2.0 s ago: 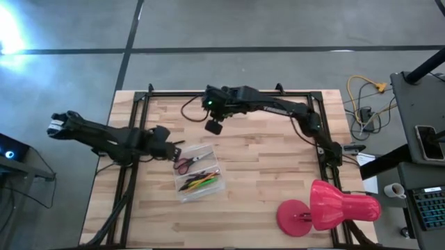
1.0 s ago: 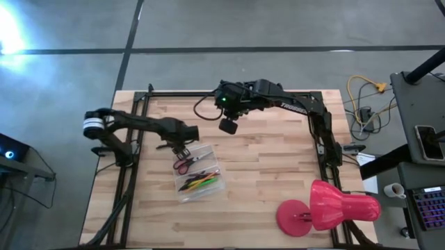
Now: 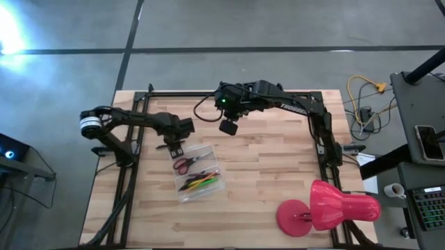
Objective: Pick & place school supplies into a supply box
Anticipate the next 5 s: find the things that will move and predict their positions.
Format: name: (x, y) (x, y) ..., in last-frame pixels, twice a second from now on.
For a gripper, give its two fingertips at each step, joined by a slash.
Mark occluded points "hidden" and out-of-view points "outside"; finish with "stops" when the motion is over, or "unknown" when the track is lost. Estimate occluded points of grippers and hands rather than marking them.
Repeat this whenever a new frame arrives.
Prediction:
black pen: (171, 144) (182, 148) (192, 151) (202, 162) (192, 182) stops
robot's left gripper: (171, 144)/(172, 148) (172, 147)/(172, 147) (186, 138)/(186, 138) (202, 162)/(202, 162) (197, 178)/(198, 178) (200, 181)/(202, 185) (201, 175)/(203, 179) (194, 148)/(197, 151) (183, 138)/(187, 141) (177, 145)/(181, 147) (180, 147)/(184, 149)
robot's right gripper: (227, 113)/(227, 113) (227, 113)/(227, 113) (226, 114)/(226, 113) (243, 109)/(243, 108) (243, 127)/(243, 126) (249, 148)/(249, 148) (250, 151)/(250, 151) (245, 152)/(246, 152) (242, 156)/(242, 156) (228, 173)/(228, 173) (224, 182)/(224, 182)

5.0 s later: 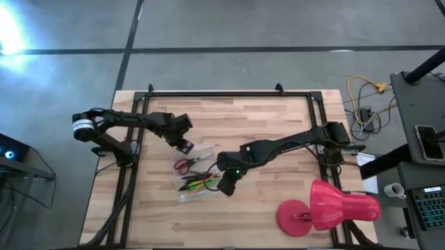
clear plastic supply box: (199, 174) (199, 175) (200, 177) (203, 182) (203, 184) (203, 185) (204, 186) (207, 187) (211, 188) stops
red-handled scissors: (191, 163) (191, 164) (192, 166) (194, 170) (194, 172) (194, 174) (195, 176) (199, 178) stops
green pen: (202, 185) (203, 185) (204, 188) (208, 192) (209, 194) (210, 197) (211, 199) (214, 201) (216, 201) stops
yellow pencil: (204, 183) (204, 184) (205, 186) (207, 189) (208, 192) (208, 194) (210, 196) (213, 198) stops
black pen: (192, 185) (192, 185) (195, 188) (199, 192) (202, 195) (205, 198) (209, 200) (214, 203) (214, 202) (215, 202) (219, 200)
robot's left gripper: (180, 147)/(184, 149) (180, 148)/(184, 150) (181, 151)/(185, 153) (190, 145)/(193, 147) (185, 148)/(188, 150) (179, 156)/(183, 158) (182, 160)/(185, 162) (189, 162)/(192, 164) (200, 159)/(202, 160) (201, 156)/(204, 158) (192, 161)/(194, 163)
robot's right gripper: (224, 182)/(224, 182) (218, 192)/(218, 192) (216, 193)/(216, 193) (223, 192)/(224, 192) (227, 194)/(227, 194) (226, 194)/(226, 194) (226, 193)/(226, 192) (227, 192)/(227, 192) (227, 192)/(227, 192) (228, 192)/(229, 192) (225, 192)/(225, 192)

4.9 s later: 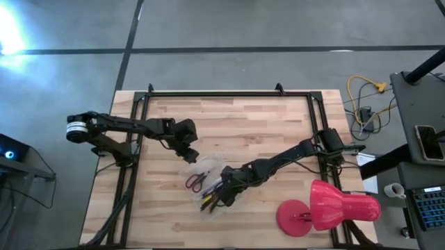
black pen: (220, 201) (216, 199) (213, 197) (210, 195) (210, 195) (210, 194) (210, 194) (212, 196) stops
robot's right gripper: (226, 192)/(226, 192) (223, 191)/(223, 190) (226, 182)/(227, 182) (232, 193)/(232, 193) (234, 201)/(234, 201) (236, 202)/(236, 202) (240, 198)/(240, 198) (241, 203)/(241, 203) (240, 190)/(240, 190) (236, 193)/(236, 192) (242, 196)/(243, 196)

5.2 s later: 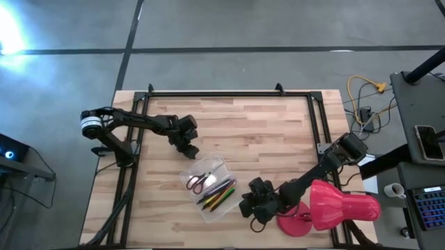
clear plastic supply box: (212, 189) (214, 192) (216, 194) (217, 197) (216, 201) (220, 209) (218, 211) (216, 209) (219, 209) (221, 213) (224, 217)
red-handled scissors: (203, 179) (205, 181) (206, 183) (208, 188) (214, 206) (222, 218) (225, 222) (225, 223) (225, 223) (226, 226) (228, 230)
green pen: (222, 200) (222, 201) (221, 202) (220, 203) (217, 203) (220, 211) (224, 216) (224, 216) (225, 217) (226, 219) (227, 222)
yellow pencil: (220, 198) (222, 199) (223, 201) (223, 202) (220, 204) (222, 211) (226, 217) (227, 218) (228, 218) (229, 220) (232, 224)
black pen: (214, 199) (219, 202) (225, 204) (228, 206) (222, 207) (220, 211) (221, 211) (221, 210) (222, 210) (223, 213) (225, 217)
robot's left gripper: (191, 157)/(194, 158) (192, 164)/(195, 166) (199, 170)/(202, 172) (215, 170)/(217, 172) (214, 182)/(215, 184) (218, 185)/(219, 188) (213, 185)/(215, 187) (209, 184)/(210, 186) (212, 186)/(213, 188) (217, 195)/(218, 197) (222, 202)/(222, 205)
robot's right gripper: (242, 196)/(243, 196) (242, 196)/(242, 196) (242, 196)/(243, 196) (243, 196)/(243, 195) (243, 195)/(243, 195) (234, 201)/(234, 200) stops

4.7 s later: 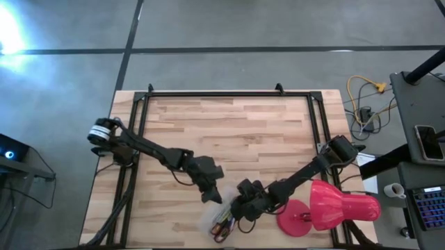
clear plastic supply box: (222, 215) (224, 219) (227, 218) (229, 218) (226, 215) (223, 212) (220, 209) (216, 208) (216, 205) (216, 202) (215, 197)
red-handled scissors: (227, 228) (228, 231) (232, 230) (233, 230) (230, 226) (226, 221) (223, 216) (220, 214) (220, 211) (220, 208) (220, 203)
green pen: (226, 220) (228, 224) (232, 222) (234, 221) (230, 218) (226, 214) (221, 210) (217, 209) (217, 207) (216, 204) (216, 199)
yellow pencil: (229, 222) (234, 226) (239, 225) (242, 224) (237, 220) (230, 216) (224, 211) (220, 209) (219, 206) (218, 204) (219, 199)
black pen: (223, 215) (226, 218) (229, 216) (231, 215) (227, 213) (222, 211) (217, 209) (213, 209) (213, 207) (212, 204) (212, 200)
robot's left gripper: (220, 201)/(221, 203) (223, 202)/(223, 205) (223, 201)/(224, 203) (223, 201)/(224, 203) (223, 201)/(224, 204) (221, 201)/(222, 203) (219, 200)/(220, 202) (219, 201)/(220, 203) (214, 197)/(215, 199) (215, 193)/(216, 195) (217, 188)/(218, 191)
robot's right gripper: (233, 197)/(233, 197) (234, 198)/(234, 198) (240, 199)/(240, 199) (251, 216)/(251, 215) (252, 233)/(252, 233) (245, 222)/(246, 221) (237, 205)/(238, 205) (230, 199)/(230, 199) (229, 188)/(229, 188) (225, 197)/(225, 197) (226, 193)/(226, 193)

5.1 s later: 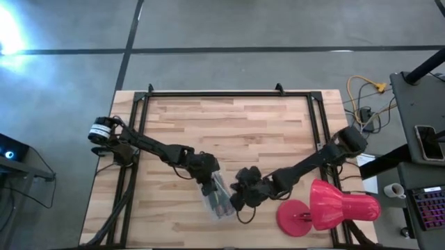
clear plastic supply box: (216, 195) (211, 197) (211, 193) (211, 194) (212, 196) (210, 194) (210, 188) (210, 182) (211, 176) stops
red-handled scissors: (221, 201) (216, 203) (216, 199) (216, 200) (216, 202) (215, 200) (214, 194) (214, 187) (215, 181) stops
green pen: (217, 197) (213, 199) (212, 195) (213, 197) (213, 198) (212, 196) (211, 191) (211, 184) (212, 178) stops
yellow pencil: (219, 197) (215, 199) (214, 194) (215, 196) (215, 197) (214, 195) (213, 190) (214, 183) (214, 177) stops
black pen: (213, 198) (208, 199) (207, 195) (208, 197) (208, 198) (207, 196) (206, 190) (207, 184) (207, 177) stops
robot's left gripper: (215, 188)/(216, 190) (213, 189)/(214, 191) (218, 181)/(219, 183) (213, 177)/(213, 179) (215, 194)/(216, 196) (212, 192)/(213, 194) (210, 189)/(211, 191) (221, 168)/(221, 171) (209, 154)/(210, 156) (205, 153)/(206, 155) (200, 147)/(200, 150)
robot's right gripper: (229, 187)/(229, 187) (224, 192)/(224, 192) (236, 173)/(236, 173) (238, 172)/(238, 172) (235, 180)/(235, 180) (230, 192)/(230, 192) (222, 190)/(222, 190) (232, 174)/(233, 174) (244, 153)/(244, 152) (261, 158)/(261, 157) (267, 147)/(267, 147)

